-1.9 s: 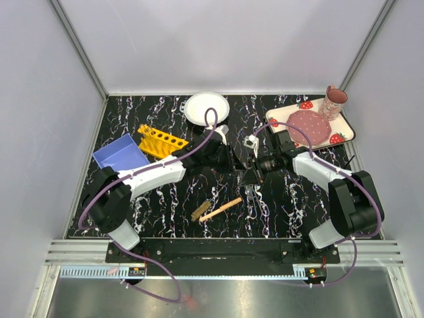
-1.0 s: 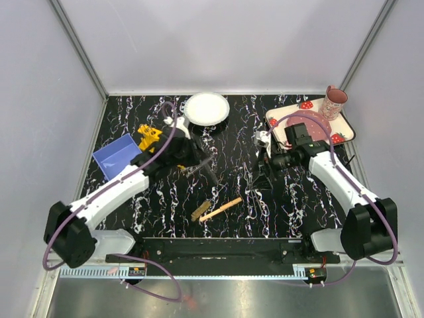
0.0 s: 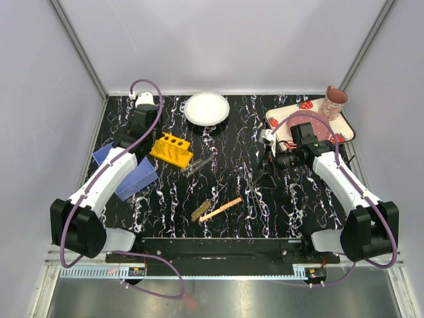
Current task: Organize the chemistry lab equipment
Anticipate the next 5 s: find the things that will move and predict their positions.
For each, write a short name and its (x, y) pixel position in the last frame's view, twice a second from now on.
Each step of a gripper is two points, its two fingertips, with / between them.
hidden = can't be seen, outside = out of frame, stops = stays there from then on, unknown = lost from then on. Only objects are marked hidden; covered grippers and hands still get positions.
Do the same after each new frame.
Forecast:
robot's left gripper: (152, 128)/(155, 127) (153, 127)/(156, 126) (153, 124)/(155, 124) (155, 123)/(157, 123) (155, 127)/(158, 127) (156, 132)/(159, 131) (154, 134)/(160, 133) (142, 130)/(163, 126) (142, 138)/(165, 135) (179, 167)/(196, 171) (207, 170)/(219, 176)

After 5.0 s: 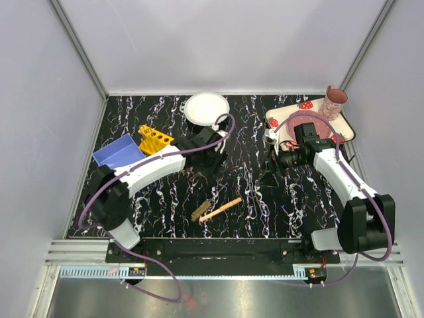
long glass test tube: (202, 170) (202, 170) (202, 170) (202, 170) (203, 170) (203, 170) (207, 168) (223, 159) (237, 150) (245, 147) (246, 147)
robot's left gripper: (207, 170)/(219, 176) (205, 172)/(213, 178) (201, 169)/(207, 174) (197, 169)/(202, 173) (199, 171)/(202, 174) (200, 173)/(202, 174) (207, 173)/(208, 174) (222, 163)/(223, 163) (238, 154)/(240, 154) (248, 152)/(249, 152) (249, 155)/(250, 155)
robot's right gripper: (256, 183)/(260, 169) (256, 184)/(260, 169) (256, 184)/(260, 169) (256, 184)/(260, 169) (256, 184)/(260, 169) (256, 184)/(261, 169) (256, 184)/(261, 169) (252, 181)/(255, 170) (245, 171)/(250, 170) (244, 165)/(247, 167) (245, 165)/(246, 166)

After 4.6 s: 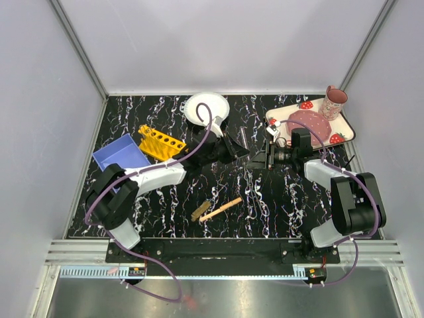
long glass test tube: (246, 146) (246, 148) (239, 159) (232, 167) (231, 175) (230, 178) (225, 179) (201, 175) hidden hidden hidden
robot's left gripper: (248, 153)/(249, 152) (249, 155)/(250, 155) (232, 155)/(247, 148) (216, 157)/(229, 152) (222, 163)/(228, 161) (224, 164)/(227, 162) (220, 166)/(221, 165) (174, 154)/(176, 154) (156, 139)/(158, 138) (158, 131)/(161, 131) (161, 129)/(163, 129)
robot's right gripper: (245, 165)/(247, 166) (245, 165)/(246, 166) (242, 169)/(242, 169) (235, 185)/(235, 183) (235, 190)/(235, 188) (235, 192)/(235, 190) (235, 196)/(235, 187) (245, 190)/(246, 173) stops

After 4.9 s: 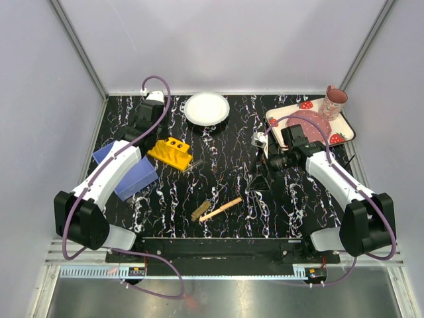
robot's left gripper: (161, 129)/(163, 129) (161, 129)/(164, 128) (161, 131)/(164, 131) (162, 137)/(165, 137) (159, 140)/(167, 139) (145, 133)/(169, 133) (184, 149)/(202, 157) (191, 159)/(202, 166) (191, 164)/(198, 169) (191, 167)/(197, 172) (194, 171)/(197, 173)

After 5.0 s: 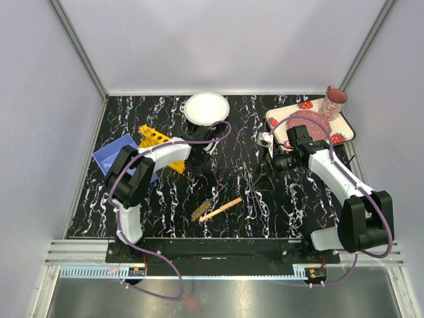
short glass test tube: (197, 170) (219, 156) (239, 152) (241, 154) (243, 157) (237, 164) (237, 173) (238, 176) (236, 177) (205, 171) hidden
robot's left gripper: (195, 172)/(198, 174) (219, 159)/(222, 159) (240, 153)/(242, 153) (244, 156)/(246, 155) (241, 157)/(248, 154) (220, 153)/(234, 148) (229, 165)/(237, 162) (233, 170)/(239, 168) (235, 170)/(237, 170) (196, 161)/(199, 161) (164, 150)/(168, 150)
robot's right gripper: (251, 188)/(254, 174) (247, 183)/(248, 172) (241, 171)/(246, 167) (242, 163)/(244, 163) (242, 165)/(243, 165) (241, 175)/(241, 174) (240, 185)/(241, 182) (240, 186)/(240, 184) (240, 189)/(241, 183) (250, 184)/(254, 168) (251, 184)/(255, 169)

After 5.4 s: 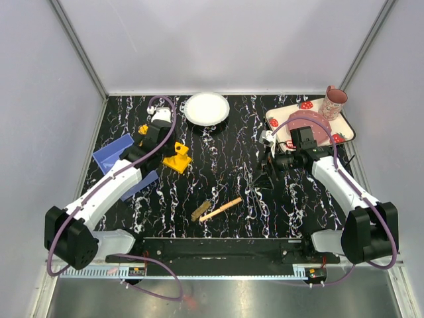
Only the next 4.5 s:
robot's left gripper: (167, 145)/(171, 145) (168, 143)/(172, 143) (169, 144)/(173, 143) (170, 149)/(174, 148) (165, 151)/(176, 150) (145, 144)/(169, 142) (151, 163)/(173, 164) (174, 186)/(190, 186) (201, 200)/(216, 205) (203, 205)/(211, 208)
robot's right gripper: (251, 185)/(255, 169) (251, 185)/(255, 169) (251, 185)/(255, 170) (251, 186)/(255, 170) (252, 186)/(255, 171) (255, 184)/(260, 168) (261, 190)/(263, 171) (253, 210)/(249, 189) (258, 203)/(260, 183) (261, 196)/(265, 177)

